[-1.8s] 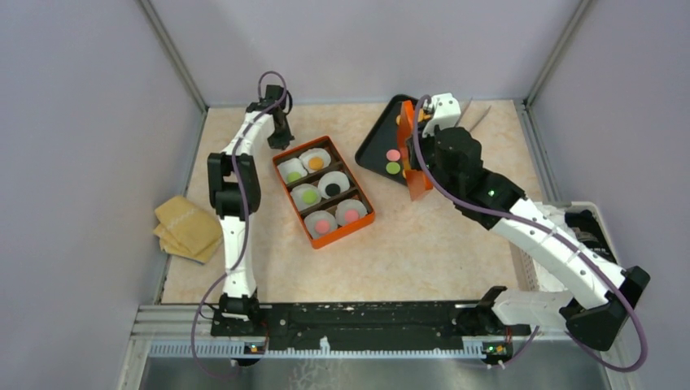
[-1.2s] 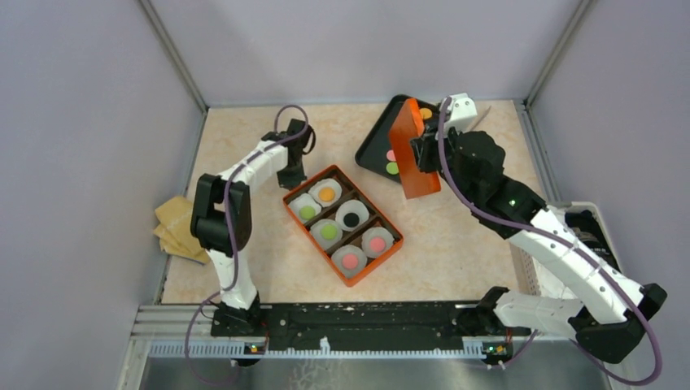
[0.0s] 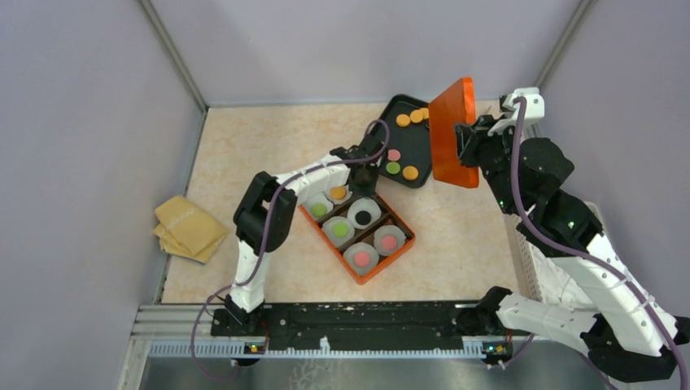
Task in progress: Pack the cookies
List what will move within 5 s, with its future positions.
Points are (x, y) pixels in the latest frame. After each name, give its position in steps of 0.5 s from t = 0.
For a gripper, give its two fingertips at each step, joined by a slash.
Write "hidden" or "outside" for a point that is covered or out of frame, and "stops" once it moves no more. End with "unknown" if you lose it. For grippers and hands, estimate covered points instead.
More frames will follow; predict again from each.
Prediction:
orange cookie box: (356, 226) (350, 195) (348, 195) (348, 195) (348, 212) stops
orange lid: (454, 133) (450, 138) (435, 145) (432, 148) (432, 148) (424, 148) (363, 158) (337, 190) (342, 189) (342, 198) (345, 201)
robot's left gripper: (367, 197)/(367, 197) (355, 170)/(355, 170) (327, 153)/(327, 153) (307, 192)/(307, 192) (321, 229)/(321, 229) (332, 166)/(332, 166) (303, 149)/(303, 149) (290, 159)/(290, 159) (295, 174)/(295, 174) (296, 177)/(296, 177) (300, 181)/(300, 181)
robot's right gripper: (459, 122)/(463, 122) (453, 127)/(457, 126) (436, 135)/(440, 134) (435, 137)/(439, 136) (435, 137)/(439, 137) (431, 138)/(435, 137) (383, 139)/(385, 138) (372, 167)/(373, 167) (385, 170)/(384, 171) (383, 183)/(383, 185) (389, 186)/(388, 188)

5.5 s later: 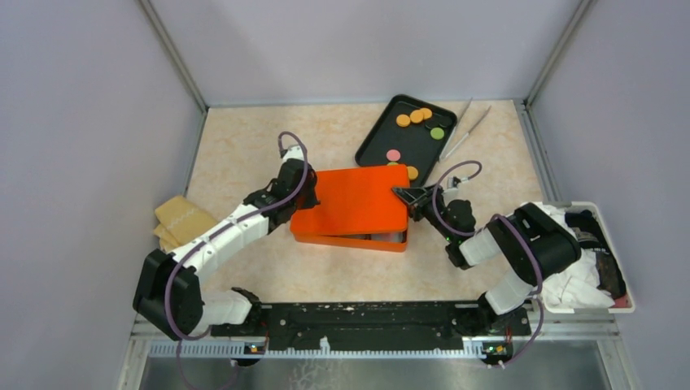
orange lid: (349, 200) (356, 203) (360, 207) (360, 212) (360, 212) (355, 212) stops
robot's left gripper: (314, 195)/(314, 195) (324, 208)/(324, 208) (334, 210)/(334, 210) (331, 201)/(331, 201) (282, 204)/(282, 204) (300, 213)/(300, 213) (291, 207)/(291, 207) (286, 201)/(286, 201) (322, 204)/(322, 204) (341, 202)/(341, 202) (339, 194)/(339, 194)
robot's right gripper: (394, 187)/(394, 189) (398, 189)/(399, 192) (413, 170)/(428, 188) (429, 182)/(439, 191) (442, 194)/(445, 196) (424, 202)/(425, 203) (404, 204)/(405, 205) (428, 190)/(431, 191) (414, 166)/(414, 166) (395, 213)/(395, 213) (394, 199)/(394, 199)

